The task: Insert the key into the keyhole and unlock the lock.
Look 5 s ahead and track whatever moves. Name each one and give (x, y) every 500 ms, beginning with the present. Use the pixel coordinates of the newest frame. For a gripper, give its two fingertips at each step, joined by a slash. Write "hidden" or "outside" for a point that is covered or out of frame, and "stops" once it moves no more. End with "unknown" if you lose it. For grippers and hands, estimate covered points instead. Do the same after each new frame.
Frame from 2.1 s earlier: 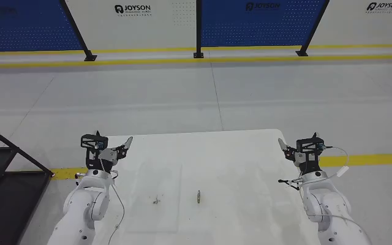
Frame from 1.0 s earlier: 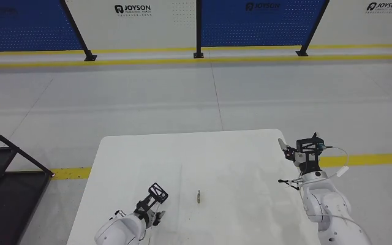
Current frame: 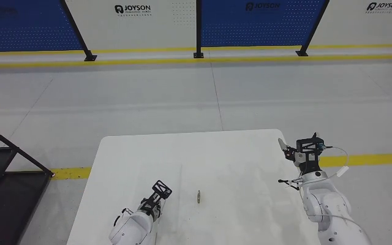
small silver key: hidden hidden hidden (149, 187) (149, 182) (149, 181) (149, 181) (149, 181) (153, 179) (161, 176) (171, 175)
brass padlock: (198, 197) (198, 197) (198, 197) (198, 197) (198, 197) (198, 197) (198, 197) (198, 197) (201, 187) (206, 171) (212, 173)
clear plastic sheet: (156, 198) (155, 196) (153, 195) (150, 194) stops
robot's left gripper: (151, 197)/(158, 203) (154, 198)/(155, 199) (150, 196)/(151, 196) (149, 188)/(149, 188) (148, 180)/(148, 180) (148, 180)/(148, 180) (148, 180)/(148, 180) (148, 180)/(148, 180) (148, 180)/(148, 180) (158, 175)/(159, 175) (168, 173)/(168, 174)
robot's right gripper: (274, 136)/(312, 130) (274, 136)/(312, 130) (274, 136)/(312, 130) (274, 136)/(313, 130) (224, 190)/(251, 165) (189, 217)/(211, 187) (187, 205)/(208, 184) (190, 198)/(199, 190) (194, 188)/(194, 187) (201, 168)/(201, 168) (208, 169)/(208, 169)

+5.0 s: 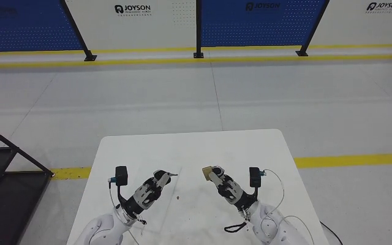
small silver key: (171, 175) (171, 175) (171, 173) (176, 171) (185, 171) (194, 171) (193, 170) (194, 169) (195, 169) (196, 170) (199, 169)
robot's left gripper: (168, 173)/(168, 174) (168, 173)/(168, 174) (168, 173)/(168, 174) (166, 169)/(166, 170) (185, 171)/(185, 171) (189, 170)/(189, 170) (189, 169)/(189, 169) (190, 169)/(191, 169) (191, 168)/(191, 168) (193, 169)/(193, 169) (192, 167)/(196, 174)
robot's right gripper: (208, 169)/(208, 169) (208, 169)/(208, 169) (208, 169)/(208, 169) (212, 160)/(212, 160) (208, 161)/(207, 161) (205, 163)/(205, 163) stops

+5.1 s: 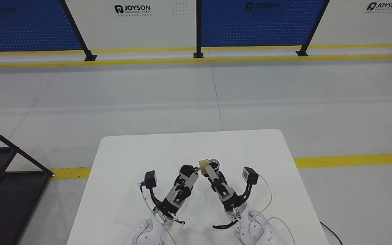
small silver key: (199, 168) (198, 170) (197, 171) (196, 171) (196, 172) (196, 174) (196, 175) (197, 176) stops
brass padlock: (209, 166) (207, 167) (206, 167) (205, 168) (204, 169) (204, 170) stops
robot's left gripper: (190, 167)/(196, 176) (191, 168)/(193, 172) (194, 170)/(194, 171) (194, 170)/(194, 170) (194, 173)/(194, 173) (193, 174)/(194, 174) (194, 176)/(194, 176) (195, 178)/(196, 178) stops
robot's right gripper: (205, 162)/(205, 162) (205, 162)/(205, 162) (202, 164)/(202, 163) (200, 164)/(200, 164) stops

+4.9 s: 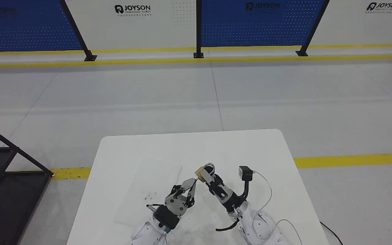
small silver key: (198, 178) (198, 178) (195, 187) (197, 181) (194, 181) (189, 182) (187, 184) (187, 184) (187, 184) (187, 183) (178, 188)
brass padlock: (205, 172) (205, 171) (200, 181) (202, 175) (199, 175) (195, 177) (192, 178) (192, 178) (193, 177) (193, 176) (183, 181)
robot's left gripper: (196, 181)/(196, 181) (168, 167)/(197, 190) (149, 168)/(172, 197) (157, 174)/(175, 204) (173, 180)/(188, 208) (180, 181)/(189, 195) (184, 184)/(187, 189) (185, 186)/(186, 186) (184, 185)/(185, 186) (174, 178)/(187, 193) (106, 174)/(136, 194)
robot's right gripper: (200, 167)/(200, 167) (200, 166)/(200, 166) (194, 178)/(194, 177) (195, 174)/(195, 173) (193, 169)/(193, 169) (190, 172)/(190, 172) (187, 174)/(187, 174) (187, 175)/(187, 174) (188, 174)/(188, 173) (190, 170)/(190, 169) (165, 181)/(165, 180)

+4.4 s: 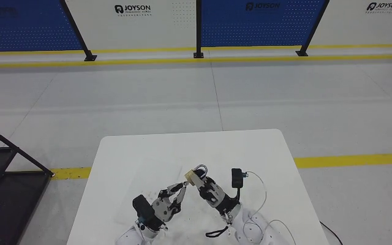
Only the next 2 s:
small silver key: (189, 182) (180, 187) (171, 191) (167, 194) (168, 194)
brass padlock: (195, 175) (185, 180) (174, 186) (169, 189) (171, 189)
robot's left gripper: (180, 182)/(186, 188) (117, 173)/(146, 195) (100, 175)/(131, 193) (103, 174)/(133, 191) (114, 174)/(144, 194)
robot's right gripper: (190, 171)/(190, 171) (172, 173)/(173, 172) (156, 192)/(157, 191) (151, 195)/(174, 177) (176, 195)/(202, 167)

